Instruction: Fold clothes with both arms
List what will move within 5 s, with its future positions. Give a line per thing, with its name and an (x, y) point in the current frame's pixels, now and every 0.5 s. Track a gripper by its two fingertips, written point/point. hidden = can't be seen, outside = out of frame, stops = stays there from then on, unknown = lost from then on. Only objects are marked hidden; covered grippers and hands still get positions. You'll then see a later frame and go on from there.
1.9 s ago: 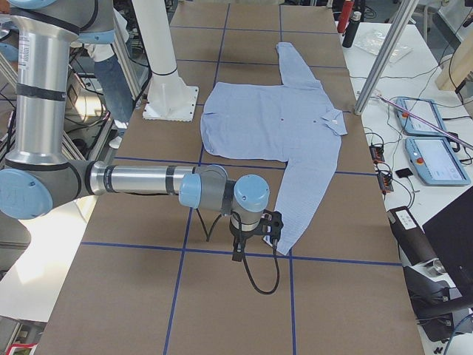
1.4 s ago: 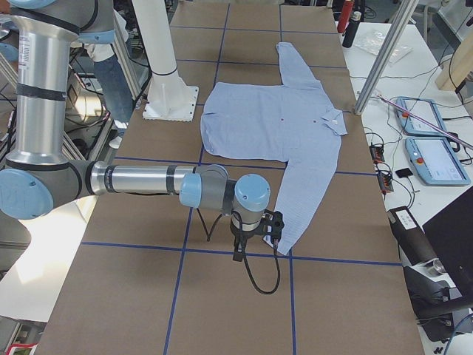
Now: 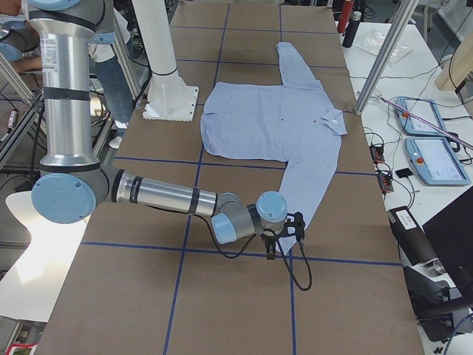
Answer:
light blue shirt: (282, 133) (282, 133) (282, 133) (282, 133) (282, 133) (282, 132) (282, 132) (280, 128) (279, 125) (278, 122) (277, 120)
robot's right gripper: (269, 229)/(270, 253) (273, 230)/(274, 250) (267, 233)/(268, 252) (266, 236)/(267, 248) (266, 237)/(266, 245) (267, 239)/(267, 240) (276, 225)/(276, 226) (292, 182)/(293, 182) (294, 142)/(294, 143) (295, 114)/(295, 115) (301, 93)/(302, 94)

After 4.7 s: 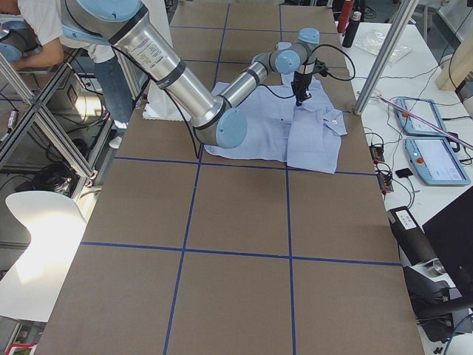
robot's right gripper: (298, 105)/(298, 106) (301, 89)/(302, 90) (294, 93)/(294, 93) (293, 90)/(295, 92) (292, 77)/(299, 87) (292, 90)/(297, 101) (295, 103)/(297, 114) (295, 103)/(297, 114) (292, 95)/(294, 106) (289, 81)/(291, 92) (288, 71)/(290, 83)

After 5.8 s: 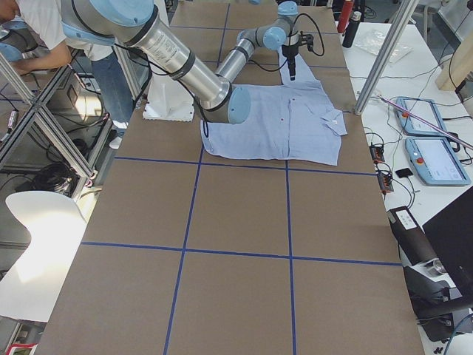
robot's left gripper: (282, 17)/(286, 21) (279, 32)/(283, 35) (280, 39)/(283, 42) (280, 42)/(282, 45) (280, 43)/(282, 45) (281, 44)/(282, 45) (282, 43)/(282, 43) (293, 39)/(293, 39) (305, 41)/(305, 41) (312, 49)/(312, 49) (314, 49)/(315, 49)
robot's right gripper: (291, 69)/(292, 80) (290, 77)/(293, 89) (290, 79)/(292, 90) (289, 79)/(292, 91) (288, 80)/(291, 91) (288, 80)/(291, 92) (289, 82)/(291, 94) (288, 96)/(291, 109) (285, 116)/(288, 130) (285, 126)/(289, 141) (285, 127)/(289, 142)

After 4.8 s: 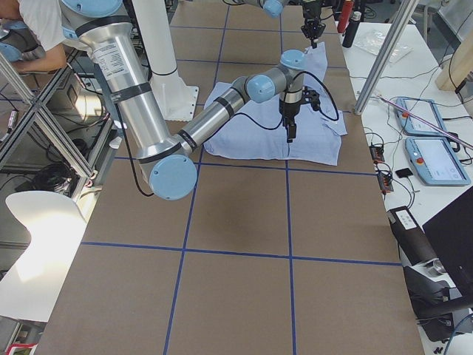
robot's left gripper: (314, 49)/(314, 49) (311, 56)/(311, 56) (297, 81)/(297, 81) (281, 105)/(281, 105) (274, 111)/(274, 111) (271, 107)/(277, 107) (273, 101)/(281, 103) (269, 72)/(274, 74) (270, 58)/(274, 61) stops
robot's right gripper: (285, 127)/(289, 142) (285, 127)/(289, 142) (285, 128)/(289, 143) (285, 129)/(289, 144) (285, 129)/(289, 144) (285, 128)/(289, 143) (277, 126)/(278, 142) (255, 122)/(253, 138) (236, 129)/(232, 145) (220, 134)/(215, 148) (212, 135)/(207, 149)

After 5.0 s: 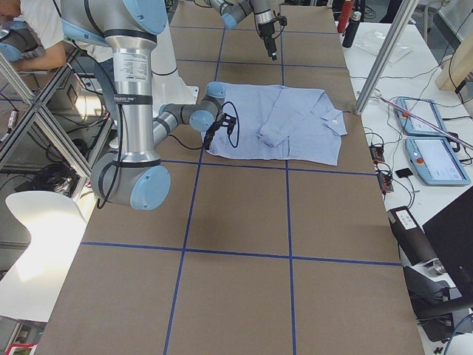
robot's left gripper: (271, 57)/(274, 60) (271, 57)/(275, 61) (271, 57)/(275, 61) (262, 60)/(266, 64) (233, 74)/(237, 79) (222, 79)/(226, 85) (220, 80)/(223, 87) (220, 82)/(222, 87) (220, 83)/(221, 85) (221, 84)/(221, 84) (221, 78)/(221, 78)
robot's right gripper: (212, 135)/(207, 149) (209, 139)/(205, 150) (207, 143)/(207, 144) (209, 138)/(209, 138) (212, 133)/(212, 133) (213, 130)/(213, 130) (214, 129)/(214, 129) (215, 128)/(215, 128) stops

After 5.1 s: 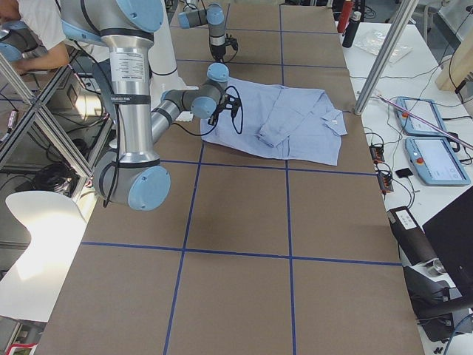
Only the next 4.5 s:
light blue shirt: (272, 121) (257, 114) (244, 109) (250, 111) (256, 112) (264, 111) (270, 110) (273, 109) stops
robot's left gripper: (221, 75)/(221, 75) (211, 62)/(211, 62) (191, 54)/(191, 54) (207, 55)/(207, 55) (242, 55)/(242, 56) (260, 60)/(260, 60) (273, 55)/(273, 55) (282, 56)/(282, 56) (288, 61)/(288, 61) (289, 62)/(289, 62)
robot's right gripper: (213, 124)/(213, 124) (200, 114)/(200, 114) (187, 106)/(187, 106) (207, 112)/(207, 112) (229, 117)/(229, 117) (255, 117)/(255, 117) (275, 118)/(274, 118) (284, 121)/(284, 121) (291, 118)/(291, 119) (294, 121)/(294, 121)

